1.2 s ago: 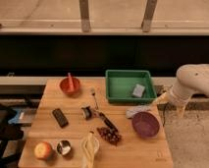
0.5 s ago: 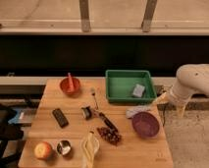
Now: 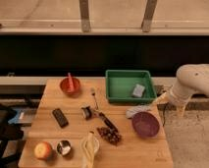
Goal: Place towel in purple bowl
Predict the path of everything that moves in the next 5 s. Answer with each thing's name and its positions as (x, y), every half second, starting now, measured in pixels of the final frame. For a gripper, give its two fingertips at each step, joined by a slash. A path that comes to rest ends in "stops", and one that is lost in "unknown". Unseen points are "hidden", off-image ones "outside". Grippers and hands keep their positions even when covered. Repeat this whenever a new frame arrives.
light gray towel: (137, 111) (137, 111) (137, 111) (137, 111) (137, 111) (137, 111) (137, 111) (137, 111) (136, 111) (133, 112) (133, 110)
robot's right gripper: (158, 104)/(182, 116) (158, 104)/(182, 116) (158, 104)/(182, 116) (147, 102)/(171, 110) (133, 101)/(156, 104) (130, 101)/(152, 102) (128, 108)/(148, 107) (129, 108)/(148, 110) (132, 110)/(145, 112) (137, 111)/(142, 112) (137, 107)/(142, 108)

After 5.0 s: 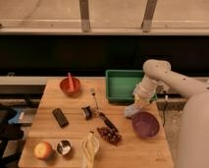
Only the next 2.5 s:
light gray towel: (133, 110) (141, 111) (149, 113) (151, 118) (150, 125) (148, 126)
robot's right gripper: (137, 107)/(142, 108) (143, 102)/(147, 102) (152, 106)/(157, 107) (154, 111)/(160, 112) (149, 118)/(160, 121) (144, 119)/(164, 124)

